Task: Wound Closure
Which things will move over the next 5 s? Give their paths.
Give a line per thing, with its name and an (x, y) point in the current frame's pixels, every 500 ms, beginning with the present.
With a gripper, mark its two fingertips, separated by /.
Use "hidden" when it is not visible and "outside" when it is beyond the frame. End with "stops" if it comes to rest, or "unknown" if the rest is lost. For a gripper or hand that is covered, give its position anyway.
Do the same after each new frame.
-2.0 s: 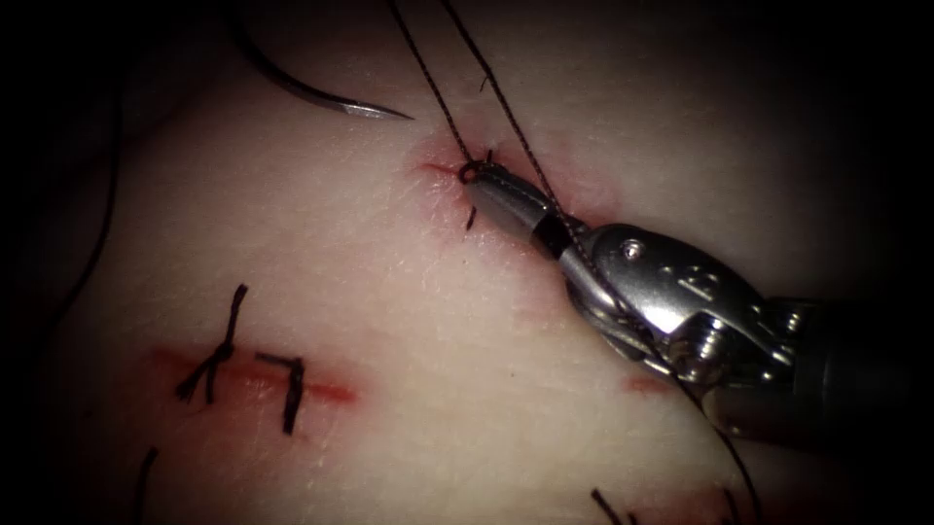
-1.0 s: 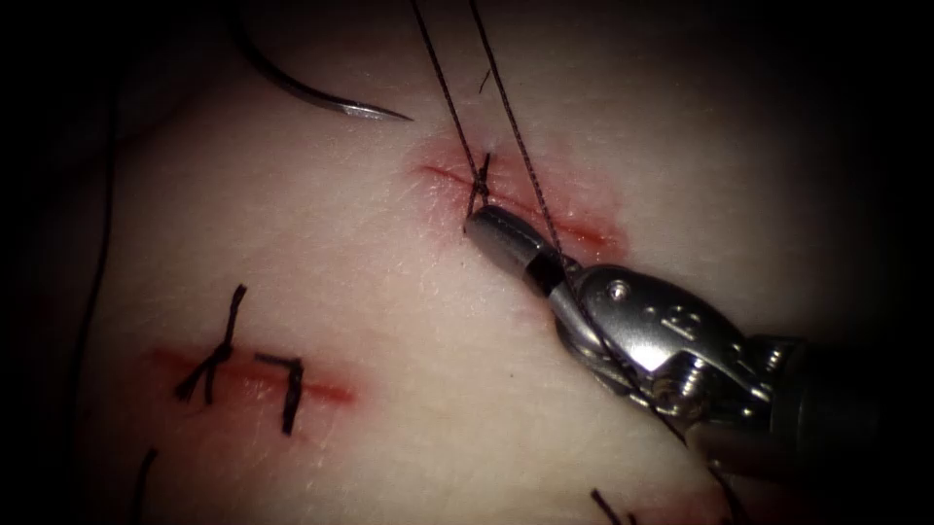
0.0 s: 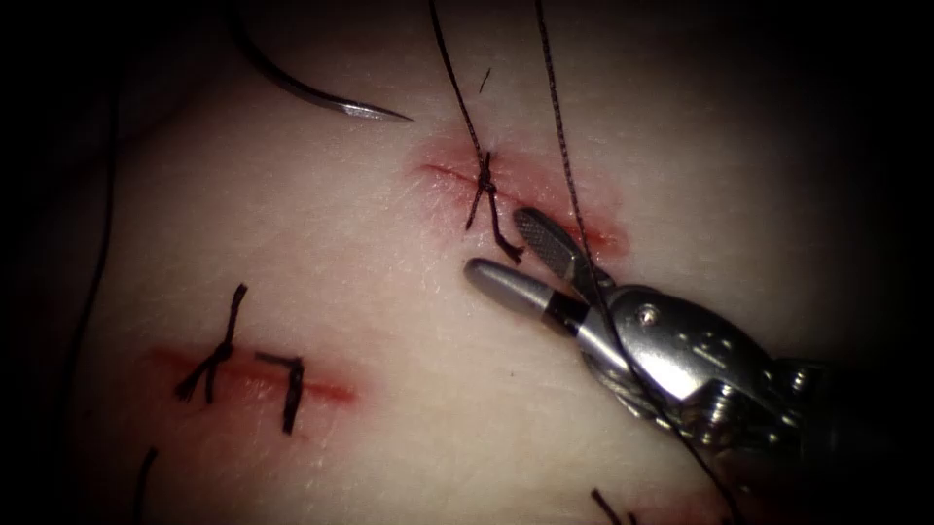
black suture thread: (562, 182) (608, 175) (654, 168) (700, 160) (757, 169) (810, 175) (808, 131) (750, 92) (718, 130) (726, 126) (725, 115)
left gripper: outside outside outside outside outside outside outside outside (683, 43)/(684, 60) (710, 52)/(707, 64) (679, 62)/(674, 72)
right gripper: (517, 213)/(467, 268) (492, 173)/(440, 235) (467, 133)/(414, 202) (442, 93)/(387, 169) (414, 97)/(385, 138) (420, 93)/(404, 114) (612, 91)/(586, 123) (771, 122)/(768, 131) outside (759, 111)/(754, 122) (726, 129)/(719, 143)

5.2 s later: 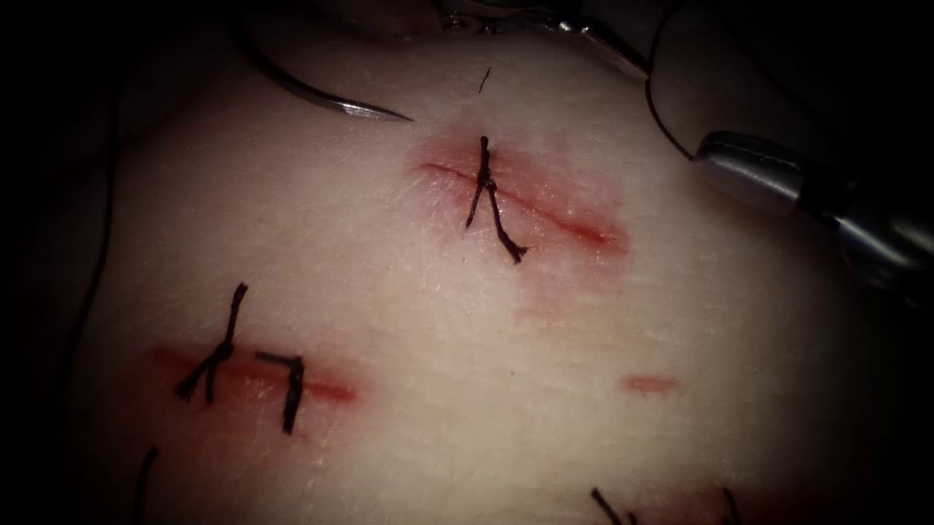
left gripper: (651, 66)/(645, 76) (524, 31)/(537, 162) (550, 185)/(550, 267) (546, 233)/(537, 294) (548, 239)/(539, 289) (534, 219)/(529, 254) (512, 198)/(511, 216) (492, 179)/(491, 197) (486, 181)/(485, 198) (480, 191)/(479, 209) (477, 188)/(476, 207)
right gripper: (703, 141)/(696, 157) (652, 182)/(636, 252) (668, 171)/(648, 265) (662, 168)/(640, 263) (655, 168)/(633, 262) (646, 170)/(625, 262) (617, 169)/(597, 262) (512, 148)/(491, 258) (424, 132)/(402, 239) (395, 136)/(375, 239) (384, 135)/(366, 224)

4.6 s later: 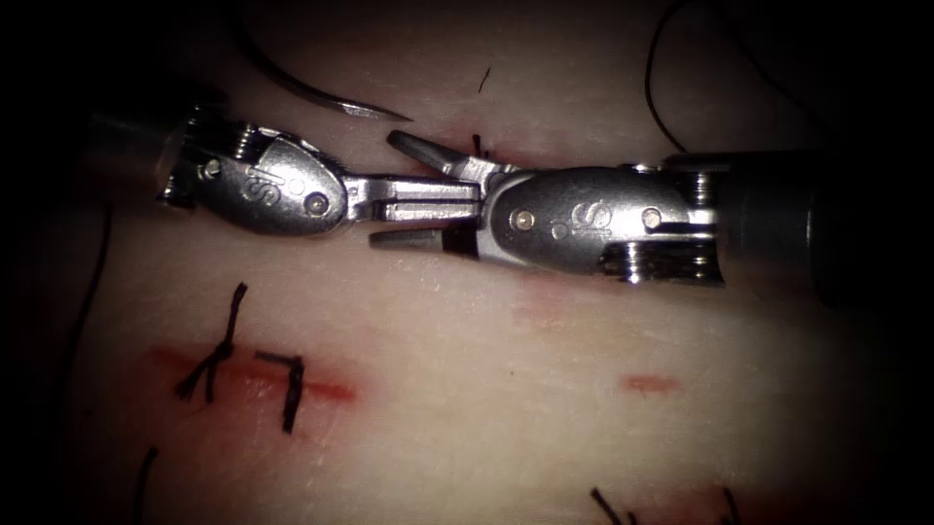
curved suture needle: (304, 88) (304, 88) (304, 88) (304, 88) (304, 88) (305, 88) (306, 89) (310, 85) (314, 80) (315, 82) (312, 46)
long black needle thread: (107, 219) (107, 219) (107, 219) (107, 219) (107, 219) (112, 224) (117, 229) (122, 234) (127, 239) stops
frayed black suture tail: hidden hidden hidden hidden hidden hidden (258, 159) (262, 148) (266, 134) stops
left gripper: (479, 193)/(477, 211) (477, 187)/(476, 206) (477, 188)/(476, 207) (396, 164)/(396, 182) (315, 140)/(315, 157) (275, 135)/(276, 186) (236, 131)/(237, 214) (274, 106)/(284, 177) (333, 76)/(352, 122) (364, 80)/(370, 132) (370, 46)/(369, 83)
right gripper: (390, 137)/(369, 239) (382, 134)/(365, 220) (376, 190)/(374, 203) (484, 174)/(465, 237) (591, 157)/(556, 271) (588, 160)/(553, 273) (586, 163)/(551, 274) (587, 164)/(552, 275) stops

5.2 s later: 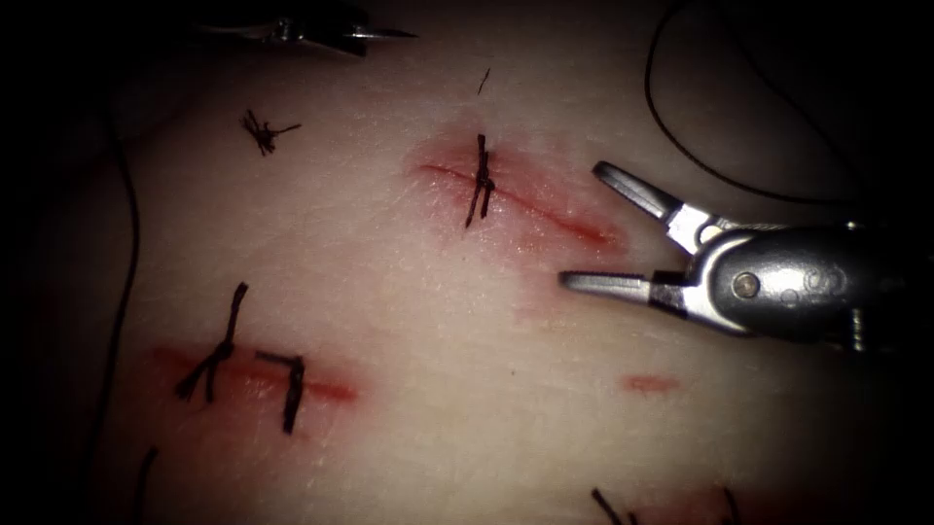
curved suture needle: (309, 22) (406, 44) (448, 122) (491, 199) (508, 237) (507, 244) (498, 246) (510, 229) (565, 181) (566, 170) (553, 181)
long black needle thread: (133, 239) (136, 239) (143, 238) (150, 237) (155, 236) (158, 236) (158, 236) (185, 238) (255, 242) (267, 242) (269, 242)
left gripper: (366, 22)/(365, 50) (454, 31)/(454, 76) (523, 160)/(515, 202) (591, 289)/(575, 329) (614, 354)/(595, 389) (609, 367)/(590, 400) (598, 368)/(580, 400) (584, 337)/(567, 385) (580, 260)/(565, 349) (570, 237)/(569, 311) (578, 231)/(575, 309)
right gripper: (595, 168)/(560, 280) (651, 146)/(616, 258) (623, 150)/(606, 242) (595, 154)/(596, 227) (533, 144)/(541, 200) (470, 128)/(481, 178) (440, 137)/(455, 175) (456, 139)/(461, 155) (530, 92)/(531, 102) (535, 81)/(535, 90) (522, 95)/(522, 103)

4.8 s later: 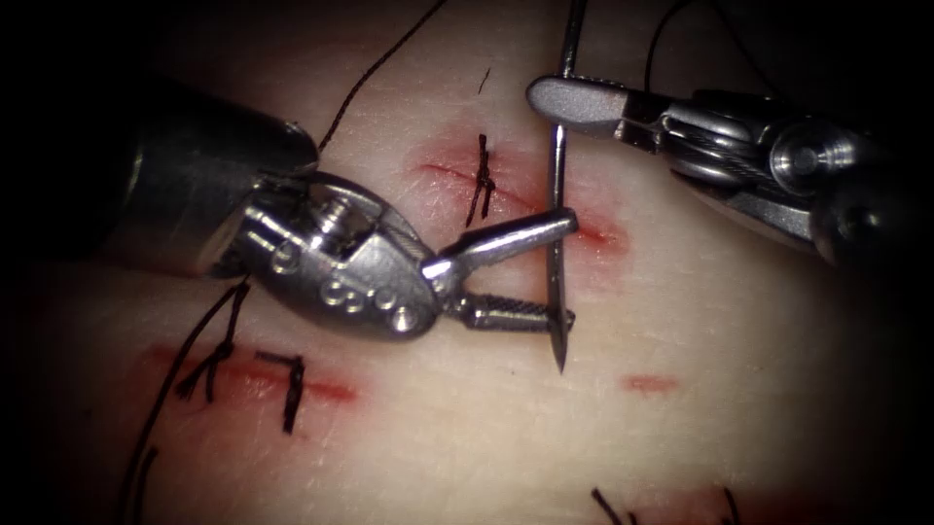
curved suture needle: (559, 176) (544, 188) (552, 203) (531, 213) (534, 210) (537, 209) (543, 209) (635, 139) (613, 102) (606, 84) (599, 70)
long black needle thread: (269, 242) (270, 242) (283, 233) (285, 232) (285, 231) (284, 231) (283, 233) (470, 274) (464, 268) (458, 263) (451, 257)
left gripper: (576, 219)/(574, 319) (579, 249)/(576, 295) (581, 276)/(575, 312) (566, 290)/(560, 325) (572, 288)/(565, 322) (576, 276)/(566, 325) (565, 188)/(550, 359) (541, 232)/(540, 312) (528, 245)/(531, 271) (534, 252)/(536, 273) (539, 260)/(541, 276)
right gripper: (528, 89)/(528, 98) (514, 104)/(514, 111) (540, 127)/(534, 153) (518, 160)/(511, 187) (508, 166)/(508, 183) (497, 170)/(502, 180) (495, 156)/(498, 163) (613, 42)/(613, 51) (597, 28)/(594, 38) (589, 12)/(584, 19) (580, 0)/(574, 5)

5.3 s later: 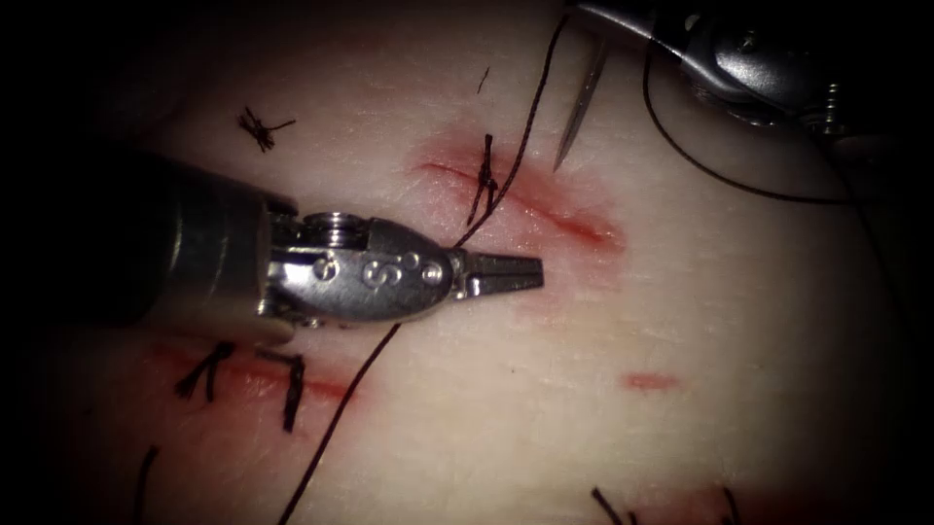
curved suture needle: (593, 70) (572, 105) (546, 172) (542, 192) (537, 212) (533, 227) (528, 237) (525, 244) (524, 250) (524, 255) (524, 259)
black suture thread: (722, 109) (722, 109) (705, 128) (702, 139) (699, 150) (696, 160) (694, 168) (693, 174) (693, 179) (693, 184) (693, 187)
long black needle thread: (448, 255) (450, 262) (441, 281) (441, 288) (442, 294) (442, 296) (441, 297) (441, 300) stops
frayed black suture tail: (263, 128) (266, 128) (274, 137) (279, 144) (283, 150) (284, 156) (284, 161) (285, 165) (286, 168) stops
left gripper: (541, 265)/(543, 281) (522, 258)/(522, 274) (504, 257)/(505, 273) (503, 261)/(504, 277) (502, 265)/(503, 281) (500, 268)/(501, 284) (498, 268)/(498, 284) (494, 267)/(494, 283) stops
right gripper: (574, 0)/(566, 6) (555, 25)/(540, 57) (524, 104)/(512, 136) (518, 121)/(505, 152) (513, 138)/(498, 168) (510, 148)/(493, 178) (503, 157)/(487, 185) (498, 164)/(482, 192) (496, 169)/(481, 198) (497, 174)/(482, 203) (497, 178)/(483, 208)

